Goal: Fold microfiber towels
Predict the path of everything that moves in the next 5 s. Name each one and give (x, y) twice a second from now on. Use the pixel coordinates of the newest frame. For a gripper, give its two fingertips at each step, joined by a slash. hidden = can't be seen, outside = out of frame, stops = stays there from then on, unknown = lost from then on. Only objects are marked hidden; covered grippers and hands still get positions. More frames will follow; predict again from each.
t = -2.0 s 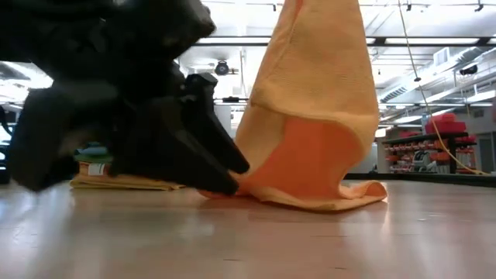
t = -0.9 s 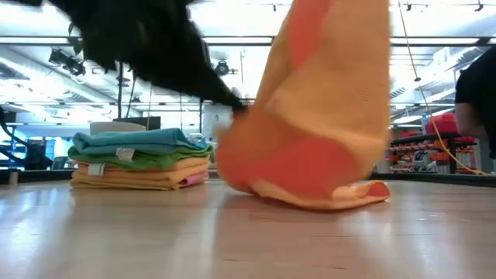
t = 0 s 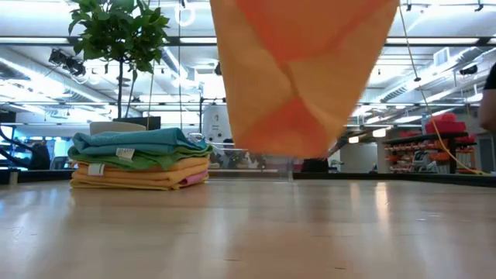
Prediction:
orange microfiber towel: (298, 54) (294, 64) (308, 87) (303, 134) (257, 166) (257, 166) (257, 166) (283, 159) (346, 140) (396, 143) (416, 166)
robot's left gripper: outside outside outside (207, 36)/(207, 36) (218, 85)/(218, 84) (219, 87)/(219, 86) (218, 87)/(218, 87) (215, 90)/(215, 89) (205, 97)/(205, 97) (177, 69)/(177, 69) (116, 59)/(116, 59)
robot's right gripper: outside (394, 0)/(394, 0) outside (378, 78)/(379, 80) (334, 48)/(339, 63) (288, 160)/(303, 165) (282, 170)/(297, 174) (291, 168)/(292, 168) (393, 89)/(393, 89) (459, 84)/(460, 85) (486, 98)/(488, 107)

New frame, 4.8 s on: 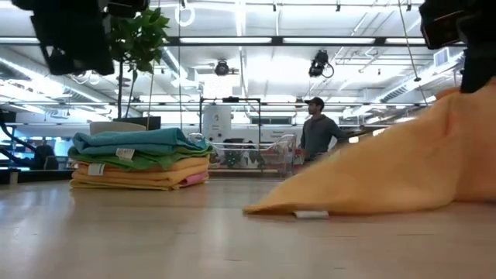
orange microfiber towel: (415, 166) (417, 167) (418, 168) (418, 168) (418, 168) (401, 171) (327, 178) (267, 189) (263, 210) stops
robot's left gripper: (105, 70)/(105, 70) (251, 14)/(242, 2) (248, 169)/(211, 173) (263, 213)/(242, 220) (241, 216)/(240, 216) (231, 219)/(229, 219) (65, 214)/(63, 214) outside (10, 84)/outside (234, 48)/(223, 35) (281, 174)/(281, 174)
robot's right gripper: (470, 92)/(471, 96) (479, 96)/(483, 110) (477, 97)/(481, 111) (468, 99)/(473, 112) (471, 84)/(475, 100) (466, 104)/(469, 117) (475, 118)/(476, 119) (440, 127)/(441, 128) (417, 107)/(430, 117) (463, 111)/(463, 114) outside

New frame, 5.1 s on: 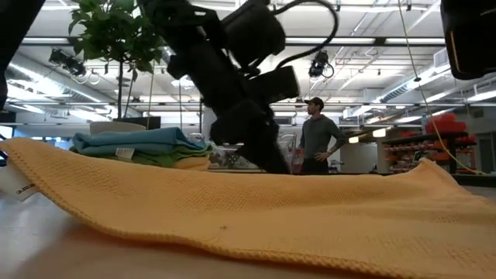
orange microfiber towel: (263, 213) (263, 215) (277, 220) (291, 225) (302, 229) (302, 229) (302, 229) (301, 229) (301, 229) (301, 229) (305, 148)
robot's left gripper: (282, 183)/(282, 183) (266, 194)/(265, 194) (243, 198)/(242, 198) (269, 135)/(265, 135) (118, 57)/(86, 38) outside (63, 194)/outside (75, 221)/outside (51, 234)/outside (47, 241)/outside (22, 164)/(19, 164)

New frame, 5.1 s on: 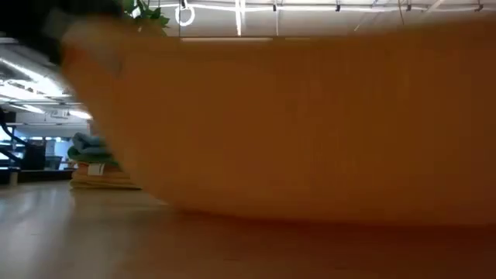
orange microfiber towel: (306, 128) (333, 116) (339, 166) (341, 188) (341, 191) (341, 194) (341, 195) (341, 196) (343, 198) (353, 202) (350, 206)
robot's left gripper: (50, 86)/(48, 85) outside (236, 112)/(236, 112) (235, 146)/(235, 146) (233, 155)/(233, 155) (237, 160)/(240, 158) (265, 87)/(269, 69) (218, 140)/(217, 138) (215, 207)/(215, 207) (191, 216)/(191, 216) (158, 155)/(158, 155)
robot's right gripper: outside outside (482, 114)/(482, 114) (447, 152)/(447, 152) (450, 153)/(450, 153) (450, 169)/(450, 169) (446, 164)/(450, 163) (448, 162)/(448, 162) (449, 198)/(449, 198) outside outside

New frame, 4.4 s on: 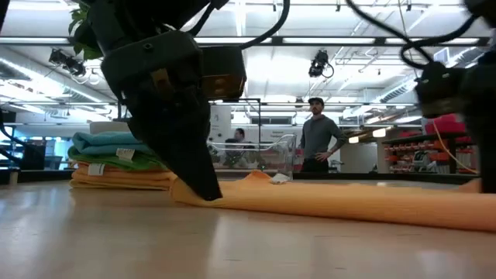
orange microfiber towel: (353, 201) (350, 205) (347, 209) (356, 213) (366, 216) (364, 217) (364, 217) (365, 208) (368, 175) (371, 142) (365, 136)
robot's left gripper: (201, 212)/(200, 212) (167, 154)/(166, 154) (156, 183)/(155, 183) (170, 208)/(169, 208) (217, 156)/(216, 156) (159, 78)/(143, 69) (299, 88)/(239, 91) (368, 215)/(348, 269) (344, 236)/(332, 262) (335, 229)/(335, 230) (231, 62)/(231, 61)
robot's right gripper: (482, 202)/(482, 202) outside (460, 160)/(459, 160) outside outside outside outside outside outside outside outside

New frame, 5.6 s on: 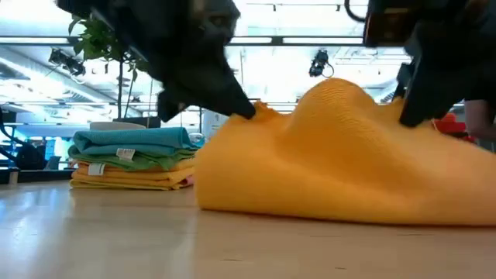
orange microfiber towel: (349, 167) (333, 179) (330, 178) (337, 180) (341, 185) (341, 187) (341, 187) (341, 187) (358, 190) (278, 153) (222, 77)
robot's left gripper: (246, 117)/(246, 117) (243, 149)/(243, 149) (260, 140)/(261, 139) (260, 148)/(264, 146) (259, 132)/(262, 120) (250, 149)/(252, 140) (194, 76)/(193, 60) (147, 24)/(145, 11) (129, 33)/(127, 24) (124, 35)/(122, 28) (115, 16)/(114, 11)
robot's right gripper: (407, 124)/(405, 129) (391, 160)/(392, 161) (401, 166)/(403, 167) (403, 169)/(405, 169) (405, 170)/(406, 171) (368, 98)/(377, 112) (323, 151)/(328, 164) (321, 191)/(323, 198) (334, 197)/(335, 198) (277, 139)/(278, 140) (211, 9)/(211, 10)

